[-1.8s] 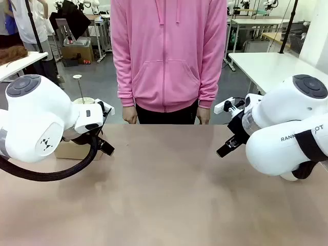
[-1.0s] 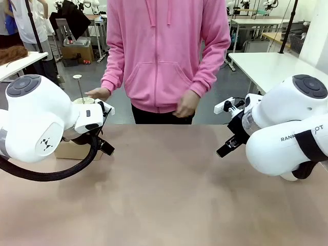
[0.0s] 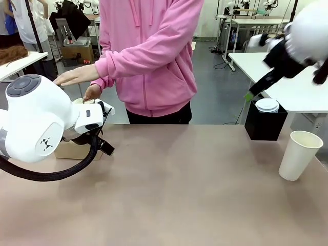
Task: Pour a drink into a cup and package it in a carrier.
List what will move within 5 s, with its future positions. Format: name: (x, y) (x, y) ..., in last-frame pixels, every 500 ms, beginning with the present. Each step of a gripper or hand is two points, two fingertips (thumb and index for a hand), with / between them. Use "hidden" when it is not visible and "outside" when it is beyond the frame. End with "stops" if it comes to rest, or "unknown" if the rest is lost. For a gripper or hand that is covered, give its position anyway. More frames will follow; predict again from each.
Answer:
glass French press: (88, 117) (88, 117) (88, 117) (88, 117) (88, 117) (88, 117) (88, 117) (88, 117) (88, 117) (89, 114) (105, 73)
hand on the left: (85, 99)/(90, 104) (85, 99)/(90, 104) (85, 99)/(90, 104) (85, 98)/(90, 104) (85, 98)/(90, 104) (85, 99)/(90, 104) (85, 99)/(90, 104) outside outside (89, 97)/(93, 104) (95, 55)/(98, 63)
hand on the right: (63, 85)/(54, 83) (66, 87)/(55, 85) (70, 92)/(60, 89) (72, 94)/(62, 91) (72, 94)/(61, 91) (73, 95)/(62, 92) (75, 99)/(64, 95) (77, 101)/(66, 98) (78, 103)/(67, 100) (77, 100)/(69, 97) (95, 55)/(88, 57)
robot's right gripper: (261, 90)/(247, 98) (296, 90)/(295, 99) (293, 90)/(293, 100) (318, 87)/(321, 96) outside outside (320, 138)/outside (312, 145)/(325, 159) (310, 148)/(324, 162) (303, 149)/(316, 163) (297, 150)/(310, 164)

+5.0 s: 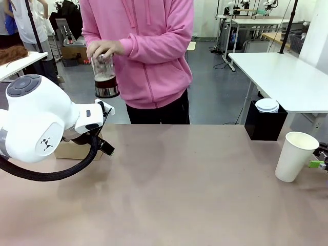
white paper cup: (295, 156) (292, 157) (290, 157) (289, 156) (275, 138) (240, 119) (209, 113) (199, 115) stops
glass French press: (105, 73) (110, 67) (113, 67) (115, 67) (125, 65) (138, 67) (158, 73) (169, 81) (173, 86) (176, 90) (177, 90)
hand on the left: (95, 55)/(98, 63) (100, 51)/(102, 57) (105, 49)/(106, 56) (109, 49)/(110, 56) (120, 47)/(119, 55) (132, 48)/(131, 57) (150, 54)/(149, 64) (164, 62)/(161, 71) (173, 66)/(169, 74) (182, 70)/(176, 76) (187, 71)/(182, 77)
hand on the right: (95, 55)/(88, 57) (101, 46)/(95, 48) (105, 44)/(98, 46) (109, 44)/(101, 45) (124, 40)/(117, 39) (144, 42)/(135, 38) (157, 43)/(159, 46) (167, 50)/(175, 55) (174, 56)/(186, 64) (180, 63)/(197, 73) (183, 66)/(201, 78)
robot's right gripper: (297, 150)/(310, 164) (288, 152)/(299, 165) (281, 151)/(289, 162) (281, 151)/(289, 162) (277, 136)/(282, 146) (233, 113)/(231, 120) (208, 108)/(201, 114) (198, 111)/(191, 117) stops

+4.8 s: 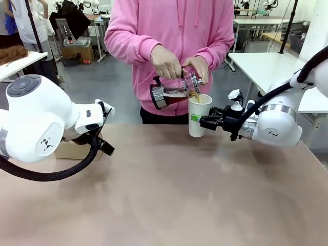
glass French press: (176, 91) (178, 89) (180, 87) (180, 86) (176, 90) (155, 96) (111, 108) (84, 116) stops
hand on the left: (185, 72)/(180, 77) (189, 70)/(184, 75) (193, 69)/(188, 74) (194, 68)/(190, 73) (178, 70)/(175, 78) (146, 76)/(148, 87) (107, 87)/(111, 96) (83, 95)/(89, 102) (93, 102)/(97, 108) (138, 122)/(133, 127) (159, 115)/(158, 119)
hand on the right: (182, 66)/(200, 77) (185, 66)/(203, 79) (187, 66)/(205, 82) (188, 67)/(206, 83) (176, 65)/(193, 73) (159, 71)/(168, 70) (147, 84)/(150, 86) (159, 96)/(159, 100) (204, 102)/(208, 107) (244, 96)/(255, 96) (258, 96)/(270, 100)

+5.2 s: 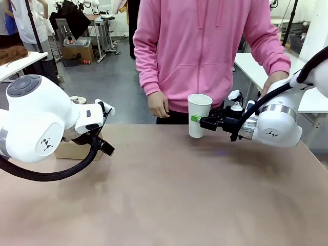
glass French press: (82, 117) (82, 117) (82, 117) (82, 117) (82, 117) (82, 117) (82, 117) (82, 117) (82, 117) (82, 117) (92, 113)
white plastic lid: hidden hidden hidden (201, 100) (202, 102) (202, 101) (202, 102) (202, 102) (202, 102) (202, 102) (203, 91)
hand on the left: (168, 111)/(168, 116) (176, 109)/(177, 122) (183, 107)/(186, 127) (189, 105)/(193, 131) (189, 106)/(194, 132) (190, 105)/(193, 131) (190, 106)/(194, 131) (176, 106)/(179, 120) (149, 104)/(151, 110) (105, 99)/(110, 106) (91, 92)/(96, 100)
hand on the right: (260, 98)/(270, 105) (235, 97)/(243, 105) (209, 96)/(216, 105) (189, 96)/(195, 106) (189, 98)/(197, 108) (190, 96)/(205, 106) (190, 97)/(205, 109) (204, 88)/(212, 98) (214, 88)/(217, 95) (213, 104)/(216, 109) (213, 113)/(216, 117)

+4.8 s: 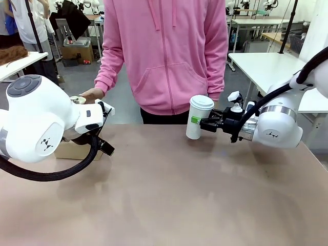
white paper cup: (198, 117) (202, 95) (207, 76) (212, 72) (210, 75) stops
glass French press: (82, 117) (108, 108) (142, 100) (202, 90) (238, 73) (247, 60) hidden hidden hidden hidden hidden
white plastic lid: (202, 102) (204, 74) (208, 49) (214, 44) (212, 47) stops
hand on the left: (79, 95)/(85, 103) (108, 88)/(112, 95) (142, 82)/(143, 88) (193, 77)/(192, 84) (229, 63)/(228, 70) (239, 52)/(238, 58) outside outside outside outside outside
hand on the right: (212, 113)/(215, 117) (215, 114)/(218, 116) (217, 113)/(221, 113) (216, 106)/(220, 105) outside outside outside outside outside outside outside
robot's left gripper: (112, 154)/(95, 142) (112, 154)/(95, 142) (112, 154)/(95, 142) (112, 154)/(95, 142) (112, 154)/(95, 142) (108, 145)/(91, 134) (85, 104)/(64, 96) (76, 99)/(53, 95) (71, 108)/(65, 108) (68, 107)/(67, 107) (67, 108)/(67, 108)
robot's right gripper: (199, 113)/(192, 118) (201, 91)/(193, 97) (207, 70)/(198, 75) (210, 69)/(201, 75) stops

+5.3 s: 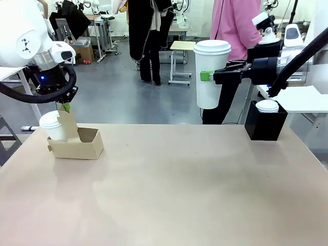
white paper cup: (210, 75) (210, 75) (210, 75) (210, 75) (210, 75) (210, 75) (210, 75) (210, 75) (210, 89) (210, 104) (207, 116)
white plastic lid: (212, 47) (212, 47) (212, 47) (212, 47) (212, 47) (212, 47) (212, 47) (212, 47) (211, 62) (211, 78) (209, 91)
brown cardboard cup carrier: (75, 140) (100, 143) (124, 145) (146, 151) (160, 170) (166, 177) stops
white lidded cup: (57, 132) (81, 134) (105, 137) (127, 143) (144, 161) (150, 169) stops
hand on the left: outside outside outside (190, 81)/(187, 83) outside outside outside outside (138, 116)/(136, 121) (136, 121)/(133, 125) (138, 122)/(134, 126)
robot's left gripper: (68, 108)/(67, 108) (68, 94)/(68, 94) (102, 90)/(102, 90) (146, 116)/(146, 116) (164, 139)/(164, 139) (168, 145)/(168, 145) (168, 144)/(168, 144) (171, 144)/(165, 144) (178, 142)/(161, 141) (172, 115)/(144, 114) (114, 112)/(90, 108)
robot's right gripper: (210, 70)/(201, 76) (210, 70)/(201, 75) (210, 70)/(201, 75) (210, 70)/(201, 76) (210, 70)/(201, 76) (210, 70)/(201, 76) (210, 70)/(201, 76) (210, 70)/(201, 76) (208, 79)/(201, 85) (205, 98)/(207, 104) (198, 114)/(205, 123)

